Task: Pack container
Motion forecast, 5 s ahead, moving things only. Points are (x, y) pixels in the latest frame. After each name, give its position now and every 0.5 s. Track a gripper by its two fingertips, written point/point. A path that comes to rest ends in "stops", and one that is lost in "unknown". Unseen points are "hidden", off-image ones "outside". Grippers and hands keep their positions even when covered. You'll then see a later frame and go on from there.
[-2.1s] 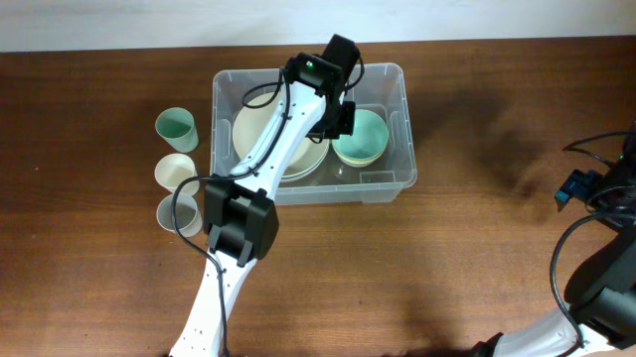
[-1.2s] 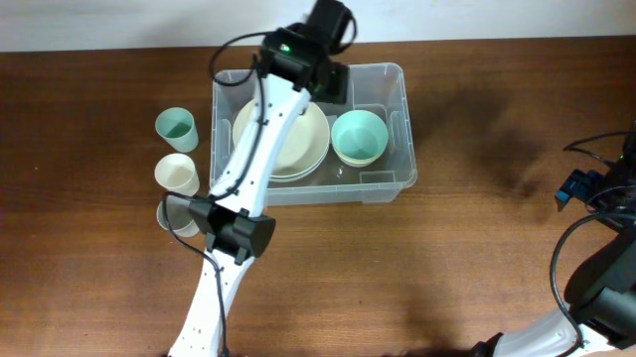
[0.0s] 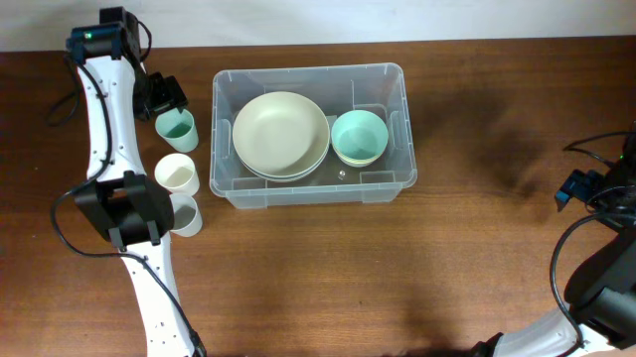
green cup: (177, 129) (177, 129) (177, 129) (177, 129) (177, 129) (173, 127) (155, 107) (182, 72) (309, 91) (342, 132) (339, 152)
robot's left gripper: (137, 131)/(181, 111) (128, 147)/(170, 124) (137, 140)/(163, 126) (136, 138)/(163, 124) (147, 142)/(174, 129) (163, 140)/(167, 138) (130, 113)/(131, 113) (166, 67)/(166, 67) (305, 84)/(306, 84) (330, 139)/(331, 139) (326, 148)/(327, 148)

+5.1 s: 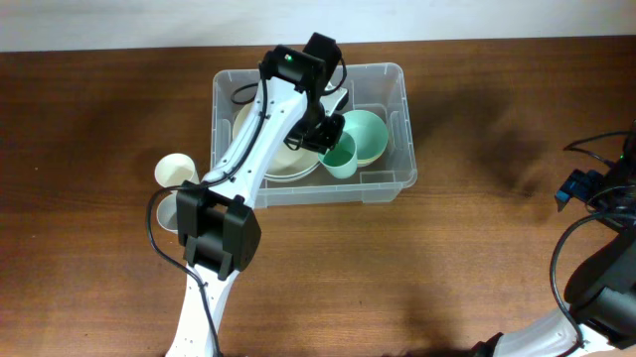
green cup: (338, 155) (333, 164) stops
robot's left gripper: (324, 150)/(325, 150) (320, 160)/(320, 160) (319, 165)/(320, 165) (318, 165)/(323, 166) (317, 144)/(331, 147) (263, 97)/(313, 107) (92, 90)/(157, 73) (117, 166)/(170, 146) (117, 192)/(163, 168) (126, 197)/(171, 174) (137, 196)/(166, 182)

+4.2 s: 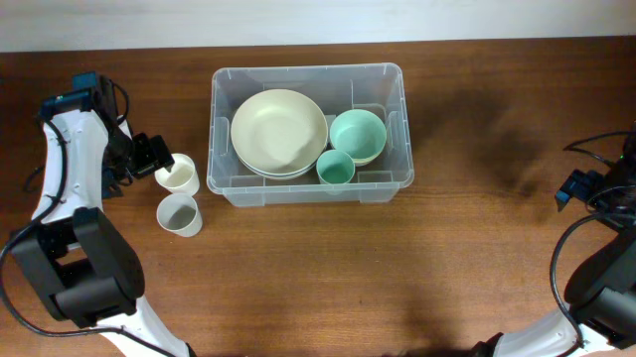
cream cup: (177, 175) (174, 175) (172, 175) (152, 165) (111, 129) (162, 88) (285, 117) (330, 154) (337, 157) (334, 158) (335, 162)
robot's left gripper: (123, 193)/(169, 169) (128, 200)/(173, 177) (145, 191)/(158, 185) (143, 175)/(143, 175) (78, 139)/(78, 139) (146, 83)/(146, 83) (283, 122)/(283, 122) (315, 152)/(315, 152) (318, 149)/(318, 149) (312, 149)/(319, 151) (299, 133)/(329, 138)

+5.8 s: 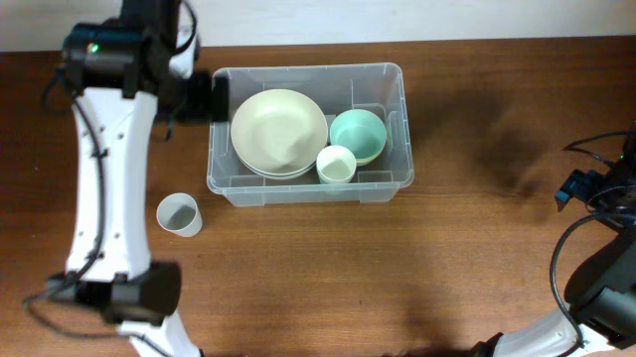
gray cup: (180, 214) (180, 214) (180, 214) (180, 214) (181, 214) (159, 198) (177, 121) (269, 109) (318, 143) (333, 156) (332, 159)
robot's left gripper: (162, 128)/(221, 123) (124, 214)/(180, 190) (137, 246)/(184, 218) (128, 249)/(172, 218) (142, 249)/(173, 228) (141, 208)/(141, 208) (134, 105)/(134, 105) (278, 119)/(278, 119) (320, 152)/(320, 152) (314, 153)/(314, 153) (311, 155)/(315, 155)

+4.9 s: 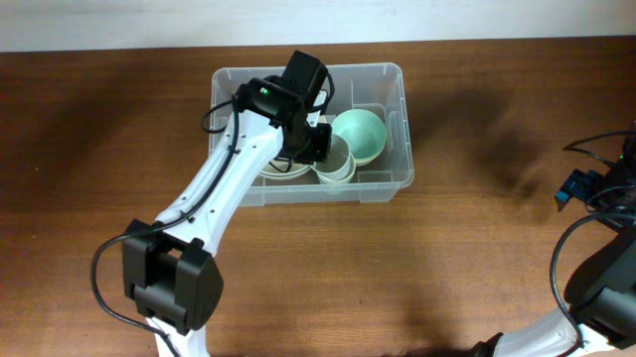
robot's left gripper: (313, 155)/(313, 155) (304, 149)/(325, 151) (201, 111)/(258, 108) (103, 145)/(167, 122) (98, 272)/(162, 235) (103, 253)/(169, 227) (155, 180)/(213, 185) (167, 198)/(225, 207) (169, 215)/(226, 224) (174, 222)/(229, 230) (174, 222)/(229, 230)

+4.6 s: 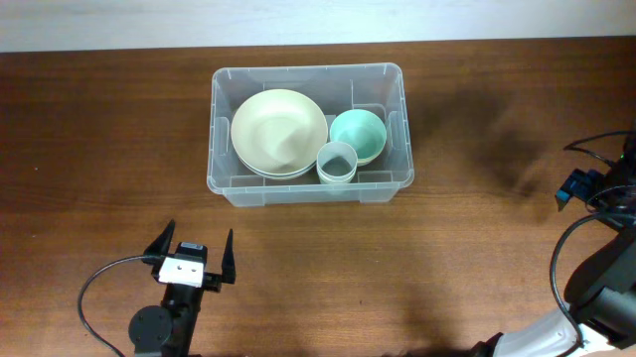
robot's right gripper: (565, 210)/(611, 239) (565, 210)/(611, 239) (565, 210)/(611, 239) (566, 209)/(613, 239) (566, 131)/(620, 160) (519, 165)/(582, 178) (491, 201)/(554, 204) (478, 201)/(537, 203) (460, 212)/(513, 214) (456, 215)/(509, 218) (456, 215)/(509, 218)

